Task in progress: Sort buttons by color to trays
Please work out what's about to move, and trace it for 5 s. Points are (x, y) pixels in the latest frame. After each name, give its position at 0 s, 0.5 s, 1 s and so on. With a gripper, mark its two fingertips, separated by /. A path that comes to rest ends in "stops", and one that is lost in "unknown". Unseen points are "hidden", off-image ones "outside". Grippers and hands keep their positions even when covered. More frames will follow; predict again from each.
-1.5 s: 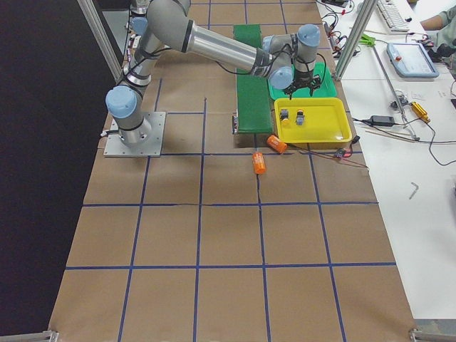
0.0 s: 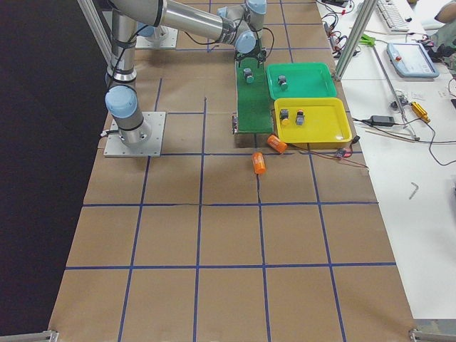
green push button with dark body: (249, 75) (251, 81) (253, 87) (261, 89) (282, 78) (286, 78) (290, 80) stops
robot's right gripper: (240, 67)/(257, 68) (238, 83)/(255, 82) (244, 90)/(253, 90) (254, 92)/(262, 91) (277, 81)/(285, 79) (293, 71)/(301, 69) (290, 70)/(304, 67) (286, 63)/(304, 61) (270, 49)/(288, 54) (256, 34)/(270, 45) (237, 33)/(245, 48)

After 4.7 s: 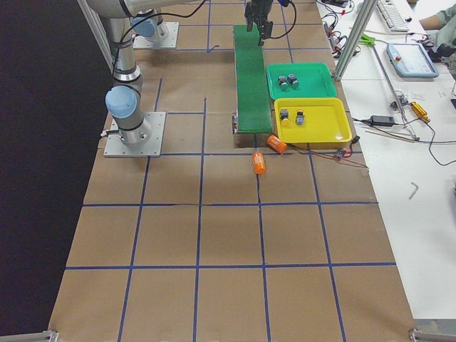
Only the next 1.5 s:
robot's right gripper: (249, 32)/(260, 45) (231, 35)/(236, 49) (240, 37)/(240, 51) (244, 43)/(244, 57)

